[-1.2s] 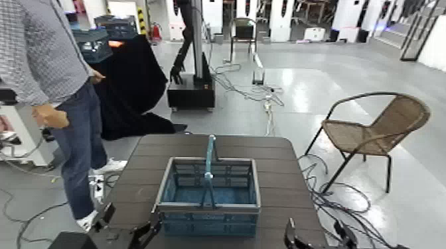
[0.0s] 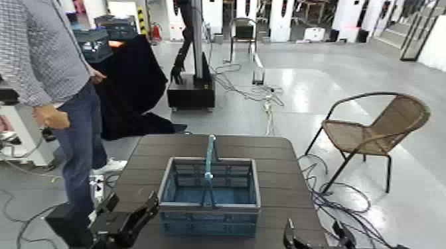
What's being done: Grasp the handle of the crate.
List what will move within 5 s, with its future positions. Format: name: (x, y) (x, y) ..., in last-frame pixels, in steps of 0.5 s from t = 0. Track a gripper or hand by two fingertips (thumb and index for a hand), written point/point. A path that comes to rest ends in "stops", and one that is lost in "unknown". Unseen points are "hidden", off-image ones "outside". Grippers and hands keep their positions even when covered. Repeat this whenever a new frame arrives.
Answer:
left gripper: (114, 195)/(155, 192) (125, 184)/(161, 179) (137, 173)/(168, 167) (150, 164)/(174, 158) (164, 157)/(179, 154) (174, 153)/(184, 151) (184, 152)/(194, 151) (194, 152)/(204, 151) (200, 155)/(208, 154) (205, 158)/(212, 156) (210, 162)/(215, 160)
right gripper: (289, 220)/(336, 222) (288, 219)/(334, 221) (286, 219)/(332, 221) (285, 218)/(330, 220) (284, 218)/(328, 219) (281, 216)/(326, 218) (278, 215)/(323, 217) stops
hand on the left: (69, 120)/(65, 127) (65, 130)/(61, 138) (61, 141)/(57, 149) (64, 140)/(60, 148) (77, 123)/(73, 130) (70, 86)/(68, 95) outside outside outside outside (10, 30)/(13, 27)
hand on the right: (106, 77)/(100, 81) (100, 79)/(93, 84) (94, 81)/(86, 86) (90, 82)/(82, 88) outside outside outside outside outside outside outside

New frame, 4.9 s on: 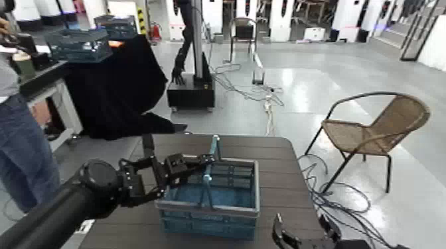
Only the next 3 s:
blue plastic crate with handle: (209, 195) (209, 195) (214, 205) (219, 216) (223, 225) (225, 232) (229, 236)
left gripper: (210, 161)/(215, 159) (210, 166)/(214, 163) (217, 175)/(220, 173) (223, 184)/(227, 182) (228, 194)/(232, 191) (231, 203)/(234, 200) (234, 206)/(238, 203)
right gripper: (278, 214)/(322, 216) (281, 215)/(325, 216) (283, 215)/(328, 217) (285, 214)/(330, 217) (286, 214)/(332, 218) stops
hand on the left: (8, 30)/(11, 26) (15, 32)/(19, 29) (19, 22)/(21, 22) (24, 11)/(24, 15) (27, 5)/(26, 11) outside outside

